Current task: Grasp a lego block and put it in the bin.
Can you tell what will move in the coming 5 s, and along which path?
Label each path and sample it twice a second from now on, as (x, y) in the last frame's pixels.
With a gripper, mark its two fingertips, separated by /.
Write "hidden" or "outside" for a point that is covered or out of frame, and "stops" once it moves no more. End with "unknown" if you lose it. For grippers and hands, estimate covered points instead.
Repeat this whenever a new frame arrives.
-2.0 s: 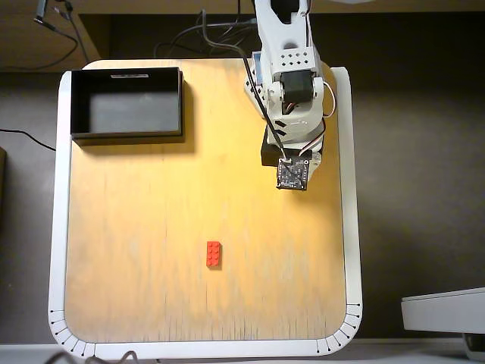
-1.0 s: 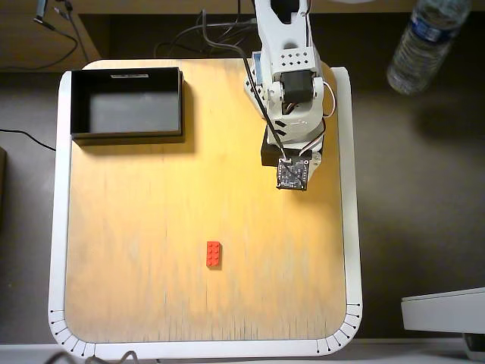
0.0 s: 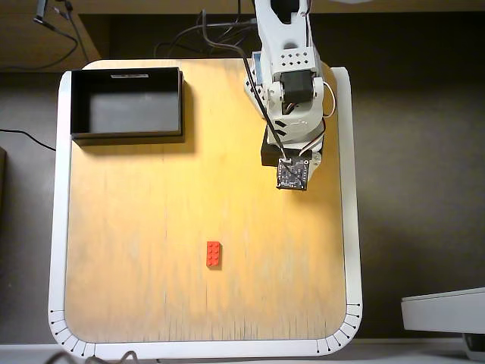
gripper: (325, 257)/(325, 257) (325, 257)/(325, 257) (325, 257)/(325, 257) (304, 270)/(304, 270) (244, 321)/(244, 321) (186, 358)/(190, 356) outside/(202, 360) outside/(173, 361) outside/(176, 357) outside/(180, 358) outside

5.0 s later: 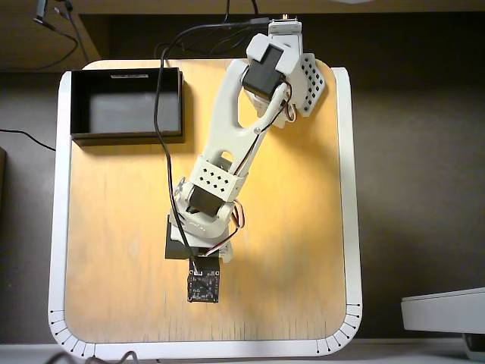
red lego block: hidden hidden hidden (208, 254) hidden hidden (131, 61) (122, 71) (105, 78) (108, 97) (109, 98)
gripper: outside outside/(180, 362) outside outside (123, 345)/(128, 343) (14, 151)/(20, 155) outside outside outside outside outside

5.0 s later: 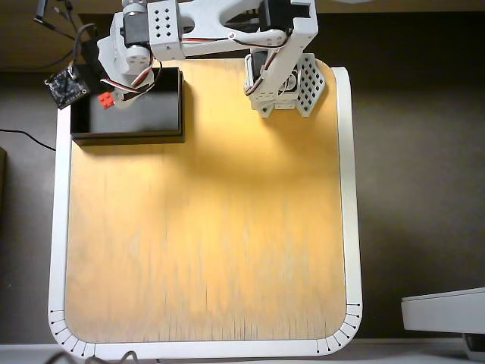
red lego block: (109, 98) (127, 120) stops
gripper: outside outside (14, 145)/(23, 155) (200, 119)/(195, 141) (297, 140)/(292, 161) (320, 177)/(316, 192) (323, 215)/(321, 221) (323, 241)/(323, 242) (323, 255)/(323, 255) stops

